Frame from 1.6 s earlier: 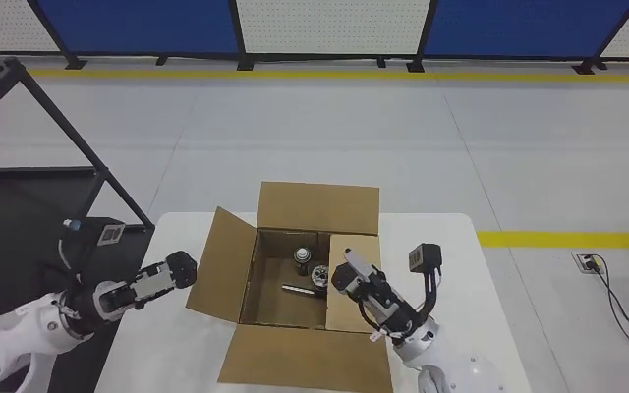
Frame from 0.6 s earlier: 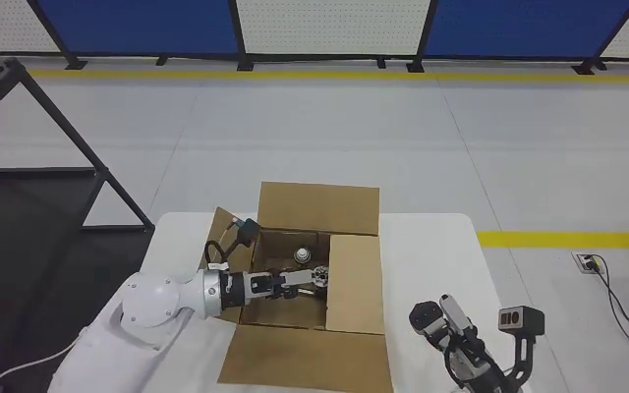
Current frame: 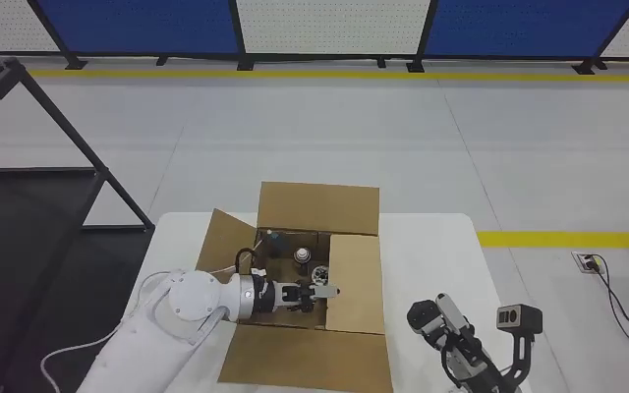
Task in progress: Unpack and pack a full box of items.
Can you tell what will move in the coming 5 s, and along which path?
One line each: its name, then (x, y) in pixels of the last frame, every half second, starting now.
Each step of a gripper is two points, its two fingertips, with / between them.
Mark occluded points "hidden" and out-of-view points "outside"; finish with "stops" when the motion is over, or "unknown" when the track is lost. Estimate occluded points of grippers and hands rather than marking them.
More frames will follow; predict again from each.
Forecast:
cardboard box: (313, 280) (317, 279) (321, 278) (321, 278) (321, 278) (324, 277) stops
robot's left gripper: (310, 298)/(338, 291) (332, 283)/(359, 276) (345, 264)/(370, 261) (361, 255)/(391, 254) (327, 281)/(355, 280) (331, 283)/(360, 277) (352, 266)/(375, 260) (370, 250)/(397, 243) (380, 242)/(408, 233) (373, 247)/(392, 240) (342, 263)/(355, 269)
robot's right gripper: (445, 296)/(415, 305) (463, 326)/(431, 327) (427, 333)/(411, 332) (370, 356)/(375, 343) (372, 343)/(375, 334) (371, 341)/(374, 334) (359, 348)/(368, 336) (322, 347)/(344, 331) (363, 294)/(379, 302) (402, 276)/(413, 295) (423, 262)/(429, 288)

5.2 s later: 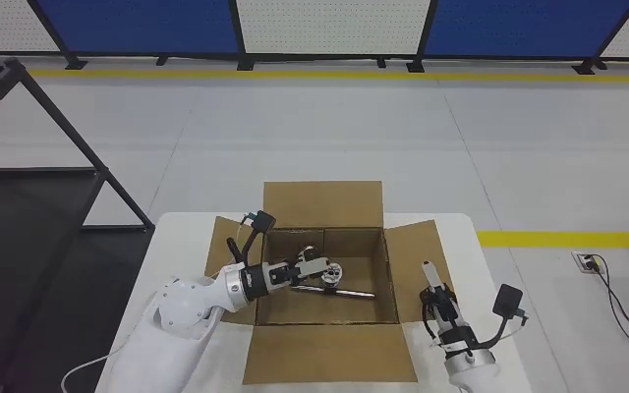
robot's left gripper: (321, 259)/(327, 263) (311, 257)/(309, 259) (301, 248)/(292, 249) (258, 250)/(244, 251) (244, 253)/(228, 251) (239, 259)/(219, 252) (239, 263)/(218, 251) (241, 261)/(221, 251) (219, 247)/(193, 248) (208, 245)/(165, 265) (235, 256)/(193, 281)
robot's right gripper: (427, 261)/(431, 289) (422, 259)/(430, 290) (419, 256)/(425, 289) (422, 251)/(427, 290) (408, 259)/(415, 295) (407, 260)/(414, 295) (408, 260)/(414, 295) (407, 260)/(414, 295) (407, 260)/(414, 294) (415, 248)/(412, 280) (407, 244)/(404, 274)

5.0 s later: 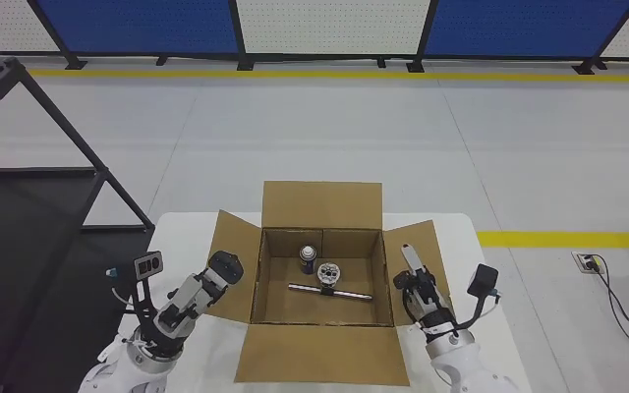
robot's left gripper: (235, 256)/(193, 281) (193, 240)/(132, 257) (146, 256)/(79, 260) (152, 257)/(89, 257) (153, 278)/(93, 273) (153, 278)/(93, 273) (151, 281)/(92, 274) (163, 286)/(112, 279) (163, 286)/(112, 278) (158, 283)/(105, 276) (157, 283)/(104, 275)
robot's right gripper: (407, 244)/(404, 274) (361, 258)/(379, 269) (303, 257)/(346, 258) (292, 268)/(339, 261) (271, 262)/(326, 246) (273, 258)/(329, 244) (277, 277)/(328, 244) (298, 287)/(345, 255) (297, 289)/(343, 256) (290, 283)/(336, 254) (290, 281)/(335, 253)

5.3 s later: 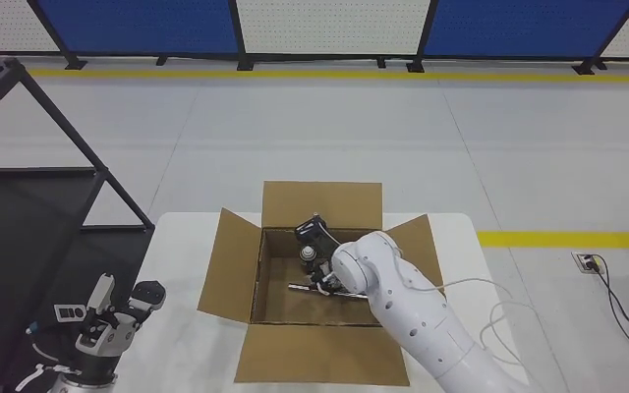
round silver metal part: (328, 275) (328, 275) (328, 275) (328, 275) (331, 273) (340, 273) (363, 276) (408, 264) (476, 285) (478, 303) (471, 301)
robot's left gripper: (157, 285)/(103, 277) (156, 287)/(103, 280) (156, 287)/(102, 280) (155, 287)/(101, 280) (160, 288)/(110, 280) (172, 286)/(126, 276) (176, 285)/(132, 274) (174, 286)/(129, 274) (183, 285)/(143, 271) stops
robot's right gripper: (302, 282)/(346, 253) (310, 290)/(355, 264) (305, 286)/(350, 265) (315, 279)/(334, 270) (314, 273)/(334, 262) (331, 282)/(352, 265) (348, 286)/(371, 266) (390, 275)/(417, 258) (486, 294)/(515, 289) (457, 302)/(483, 300) (456, 298)/(481, 299)

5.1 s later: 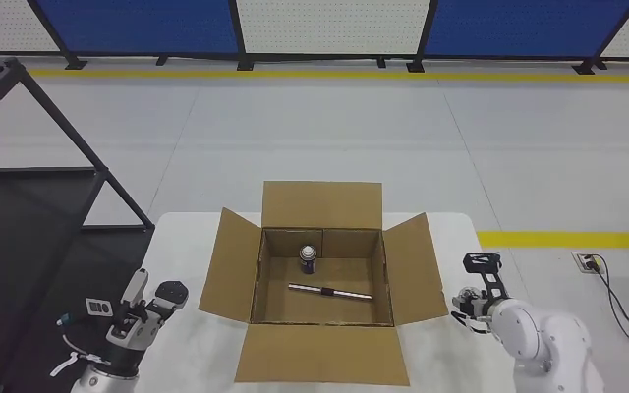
robot's left gripper: (179, 285)/(139, 272) (176, 287)/(134, 274) (175, 288)/(134, 275) (176, 287)/(134, 274) (175, 285)/(131, 272) (160, 290)/(110, 280) (161, 289)/(112, 278) (157, 286)/(110, 272) (155, 292)/(104, 277) (158, 290)/(108, 275) (155, 290)/(102, 275)
robot's right gripper: (456, 299)/(480, 300) (454, 304)/(479, 305) (454, 303)/(482, 304) (447, 296)/(506, 301) (469, 253)/(528, 252) (376, 299)/(430, 242) (366, 308)/(416, 246) (287, 301)/(334, 242) (272, 299)/(318, 250) (272, 291)/(320, 253) (276, 277)/(325, 254)

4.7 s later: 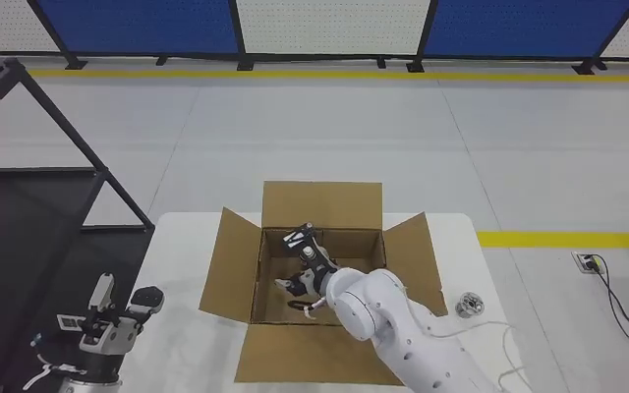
blue spray can: (308, 259) (308, 259) (308, 259) (308, 257) (306, 253) (314, 249) (338, 250) (347, 251) (399, 238) (514, 253) (518, 300)
robot's left gripper: (155, 291)/(103, 276) (155, 290)/(102, 275) (152, 292)/(98, 278) (153, 293)/(100, 278) (155, 294)/(102, 279) (161, 292)/(111, 276) (167, 291)/(120, 273) (173, 290)/(129, 272) (168, 290)/(122, 272) (177, 285)/(136, 265) (179, 286)/(140, 265)
robot's right gripper: (272, 285)/(321, 253) (278, 273)/(329, 255) (284, 264)/(329, 254) (294, 257)/(318, 253) (296, 254)/(314, 251) (294, 248)/(313, 243) (325, 256)/(346, 245) (335, 254)/(356, 244) (383, 243)/(408, 231) (497, 256)/(524, 246) (505, 322)/(530, 312)

